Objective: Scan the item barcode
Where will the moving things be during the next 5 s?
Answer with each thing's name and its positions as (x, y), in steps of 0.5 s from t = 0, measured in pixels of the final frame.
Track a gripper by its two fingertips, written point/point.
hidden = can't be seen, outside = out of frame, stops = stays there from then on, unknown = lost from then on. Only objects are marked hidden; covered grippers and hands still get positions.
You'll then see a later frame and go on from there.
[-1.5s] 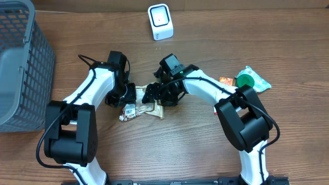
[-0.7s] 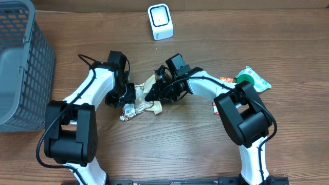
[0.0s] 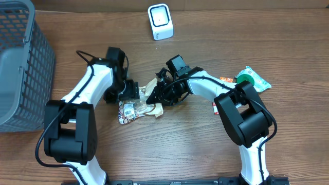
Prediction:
beige and clear snack pouch: (140, 102) (143, 98) (146, 94) (147, 44) hidden hidden hidden (157, 4) (150, 3) (145, 3) (153, 4)
robot's left gripper: (119, 101)/(137, 98) (96, 80)/(119, 74) (86, 80)/(111, 74) stops
robot's right gripper: (148, 103)/(152, 104) (149, 103)/(153, 104) (153, 97)/(156, 98) (166, 47)/(170, 44) outside outside (166, 7)/(170, 4) (166, 16)/(169, 13) (157, 19)/(161, 16) (157, 22)/(162, 19) (167, 10)/(172, 8)

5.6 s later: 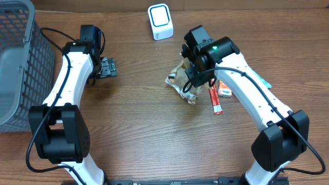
beige and clear snack pouch: (187, 81) (191, 98) (190, 100) stops
robot's right gripper: (197, 81)/(202, 78) (199, 93)/(211, 87) (193, 92)/(212, 82) (191, 92)/(213, 81) (192, 92)/(213, 81) (191, 92)/(212, 81) (193, 82)/(217, 69) (209, 76)/(239, 62) (237, 90)/(275, 74) (243, 102)/(279, 93) (232, 103)/(262, 95)

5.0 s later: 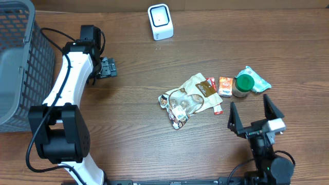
robot's left gripper: (86, 79)/(110, 74) (86, 79)/(110, 74) (86, 79)/(110, 74) (86, 79)/(110, 74) (86, 79)/(110, 74) (82, 73)/(108, 67) (39, 72)/(76, 60) (29, 100)/(68, 87) (46, 110)/(80, 101) (57, 102)/(90, 101) (75, 101)/(103, 100)
robot's right gripper: (232, 103)/(262, 95) (227, 106)/(254, 101) stops

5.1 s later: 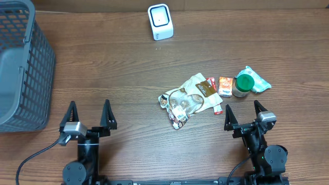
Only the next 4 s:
robot's left gripper: (77, 102)/(105, 100) (86, 109)/(112, 106) (86, 109)/(113, 109) stops

